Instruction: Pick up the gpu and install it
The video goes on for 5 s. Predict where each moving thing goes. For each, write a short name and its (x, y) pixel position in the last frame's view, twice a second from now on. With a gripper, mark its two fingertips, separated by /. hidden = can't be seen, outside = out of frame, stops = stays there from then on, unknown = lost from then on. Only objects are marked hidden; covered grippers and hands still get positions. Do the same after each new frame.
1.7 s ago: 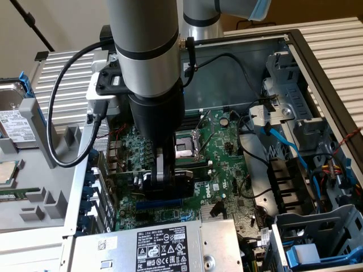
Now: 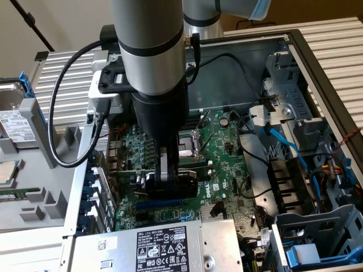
graphics card with black cooler: (159, 182) (161, 181) (164, 180) (165, 179) (166, 179) (165, 178) (165, 178) (165, 178) (166, 179) (165, 177) (163, 176)
black robot gripper: (168, 191)/(167, 175) (171, 190)/(171, 174) (174, 188)/(174, 172) (177, 187)/(176, 172) (177, 187)/(176, 171) (177, 186)/(176, 171) (177, 186)/(176, 170) (177, 186)/(177, 170) (177, 185)/(177, 170) (177, 183)/(176, 167) (176, 182)/(175, 166)

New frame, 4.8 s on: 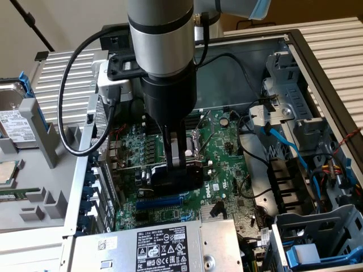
graphics card with black cooler: (164, 177) (163, 176) (161, 176) (159, 176) (158, 176) (158, 177) stops
black robot gripper: (176, 182)/(176, 166) (175, 181)/(174, 166) (173, 181)/(173, 165) (171, 181)/(171, 165) (171, 182)/(170, 166) (170, 182)/(170, 166) (170, 182)/(169, 166) stops

